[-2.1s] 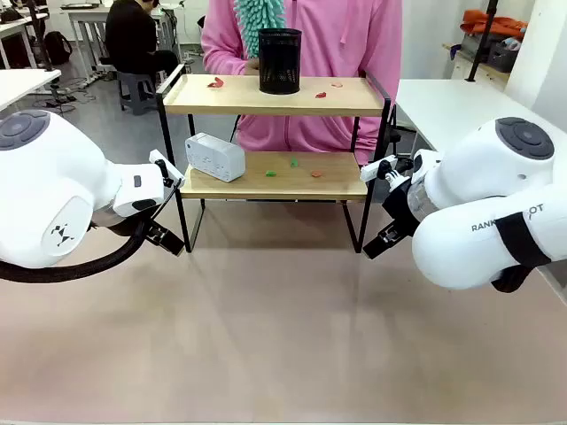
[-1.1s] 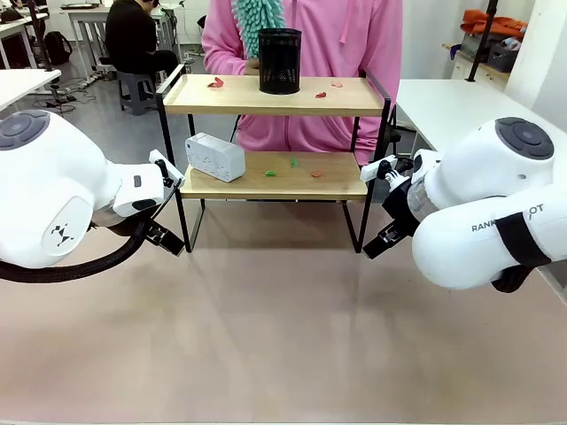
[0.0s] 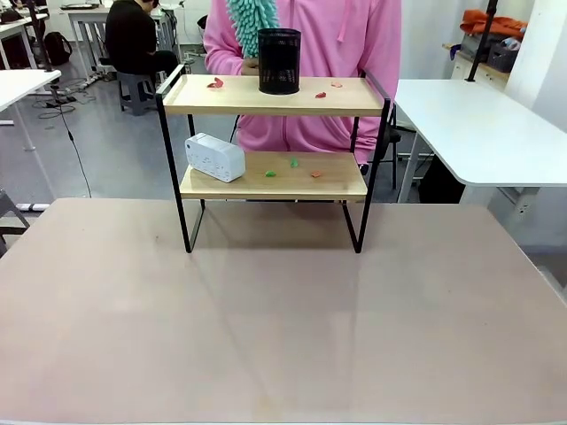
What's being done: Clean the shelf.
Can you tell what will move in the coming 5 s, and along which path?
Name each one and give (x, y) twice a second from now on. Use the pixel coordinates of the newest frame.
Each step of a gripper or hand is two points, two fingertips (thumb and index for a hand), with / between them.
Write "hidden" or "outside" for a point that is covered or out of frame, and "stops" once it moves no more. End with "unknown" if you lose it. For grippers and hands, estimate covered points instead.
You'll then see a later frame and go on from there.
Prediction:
turquoise microfiber duster: (255, 29) (236, 23) (195, 46) (148, 76) (120, 93) (119, 93) (115, 94) (112, 94) stops
hand on the left: (257, 58)/(268, 64) (236, 54)/(249, 60) (209, 59)/(216, 68) (179, 66)/(180, 79) (161, 70)/(158, 84) (161, 69)/(157, 84) (159, 70)/(156, 85) stops
robot's left gripper: outside outside outside outside outside (30, 65)/(34, 113) (43, 86)/(42, 131) (75, 93)/(79, 141) (79, 86)/(87, 138) (72, 75)/(83, 128) (83, 86)/(90, 120)

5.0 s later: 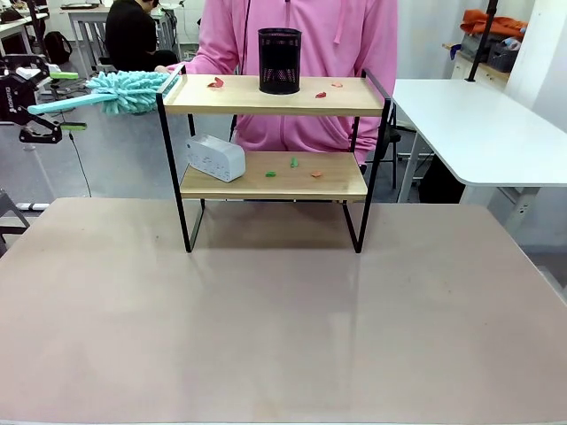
turquoise microfiber duster: (109, 93) (108, 93) (106, 94) (96, 81) (73, 91) (43, 117) (31, 132) (31, 135) (31, 135) (31, 135) (29, 120)
white power strip: (215, 157) (215, 157) (215, 157) (215, 157) (215, 157) (215, 157) (215, 157) (215, 157) (225, 129) (241, 77) (256, 20)
hand on the left: (156, 69)/(152, 84) (156, 69)/(152, 84) (155, 70)/(152, 84) (151, 119)/(159, 143) outside outside outside (234, 140)/(187, 126) (231, 120)/(213, 118) (231, 79)/(251, 92) (246, 24)/(265, 27)
robot's left gripper: (83, 86)/(90, 120) (91, 89)/(95, 111) (94, 97)/(95, 103) (91, 94)/(93, 101) outside outside outside outside outside outside outside

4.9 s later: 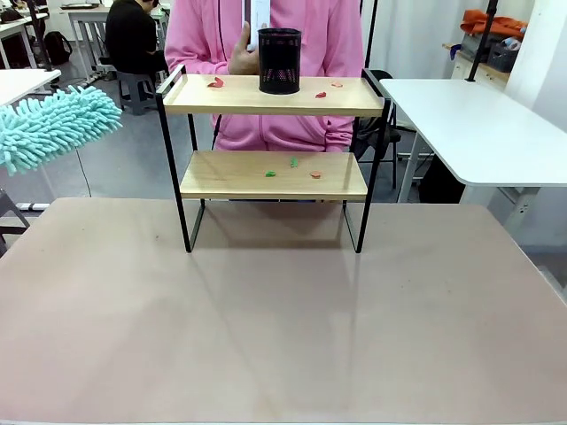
turquoise microfiber duster: (31, 135) (22, 60) (55, 141) (80, 207) (94, 206) (151, 196) (173, 189) (195, 183) (217, 178) (237, 180) (253, 181)
white power strip: (256, 19) (255, 23) (265, 19) (287, 15) (318, 13) (329, 13) stops
small green paper scrap: (270, 174) (270, 174) (270, 174) (270, 174) (270, 174) (270, 174) (271, 174) (272, 174) (275, 174) (284, 175) (299, 177)
green paper scrap: (293, 162) (293, 162) (293, 162) (293, 162) (293, 162) (293, 162) (293, 162) (293, 162) (294, 162) (298, 163) (310, 163)
hand on the left: (246, 23)/(265, 26) (245, 28)/(265, 31) (256, 23)/(275, 31) (277, 21)/(297, 29) (310, 14)/(328, 20) (322, 13)/(341, 20) (321, 14)/(340, 21) stops
robot's left gripper: outside outside outside outside/(2, 230) outside/(1, 231) (108, 217)/(107, 218) (153, 205)/(150, 206) (183, 205)/(178, 206) (195, 203)/(190, 204) (213, 202)/(209, 202) (231, 206)/(227, 206)

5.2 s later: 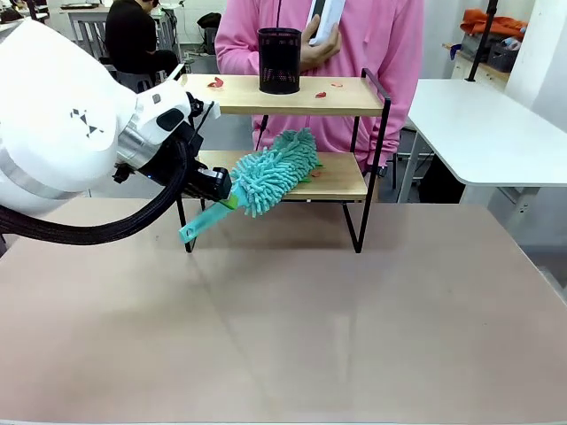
turquoise microfiber duster: (259, 182) (274, 189) (275, 202) (246, 204) (211, 203) (159, 220) (104, 241) (118, 228) (160, 205) (197, 183) (212, 175)
small green paper scrap: (306, 179) hidden (315, 259) (312, 263) (309, 267) stops
orange paper scrap: (316, 174) hidden hidden hidden (333, 299) stops
robot's left gripper: (237, 205)/(232, 205) (248, 210)/(244, 209) (244, 222)/(240, 221) (206, 235)/(204, 234) (167, 221)/(166, 220) (17, 256)/(20, 256) outside outside/(0, 266) (113, 222)/(111, 222) (158, 212)/(155, 212) (184, 191)/(180, 191)

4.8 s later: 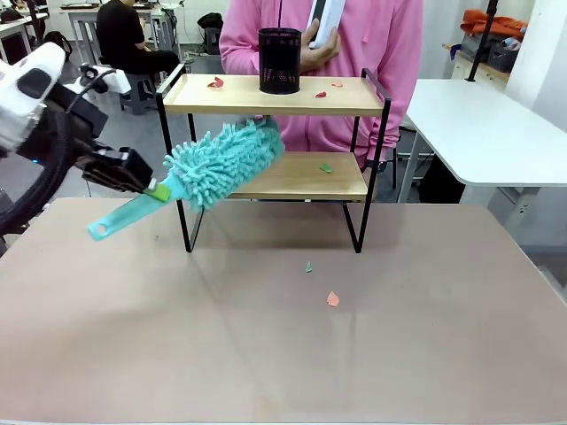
turquoise microfiber duster: (200, 175) (230, 175) (249, 170) (270, 171) (292, 177) (293, 176) (277, 192) (268, 199) (220, 194) (66, 106) (6, 112)
green paper scrap: (325, 168) (325, 168) (325, 168) (325, 168) (334, 172) hidden (370, 231) stops
robot's left gripper: (166, 200)/(162, 201) (211, 198)/(206, 198) (231, 198)/(226, 198) (258, 197)/(253, 197) (281, 199)/(276, 198) (263, 195)/(258, 193) (237, 215)/(235, 212) (223, 218)/(221, 215) (181, 219)/(180, 216) outside outside

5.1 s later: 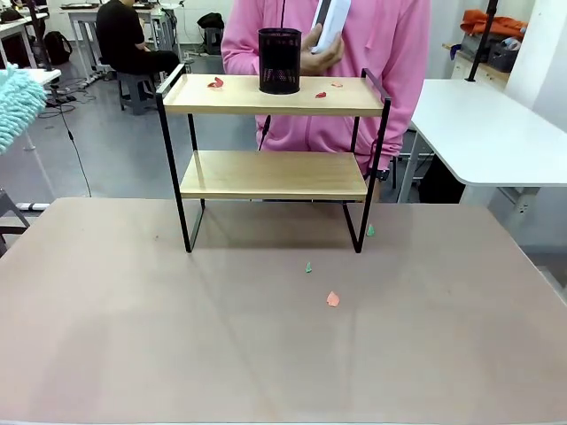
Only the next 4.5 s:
turquoise microfiber duster: (0, 120) (0, 89) (0, 89) (0, 89) (7, 86) (42, 76) (77, 66) (108, 59) (128, 66) (147, 73)
white power strip: (330, 23) (322, 30) (248, 128) (221, 152) stops
black mesh pen holder: (280, 61) (280, 61) (280, 61) (280, 61) (280, 58) (282, 44) (284, 30) (289, 18) (306, 17) (323, 15)
hand on the left: (320, 25)/(339, 33) (307, 35)/(325, 43) (257, 116)/(227, 123) (258, 114)/(209, 103) (300, 64)/(244, 20) (300, 47)/(256, 14) (301, 31)/(267, 8) (304, 17)/(280, 3) (321, 15)/(301, 2) (337, 13)/(321, 2)
robot's left gripper: outside outside outside outside outside outside (38, 85)/(34, 87) (71, 77)/(67, 80) (101, 64)/(95, 66) (131, 87)/(125, 89)

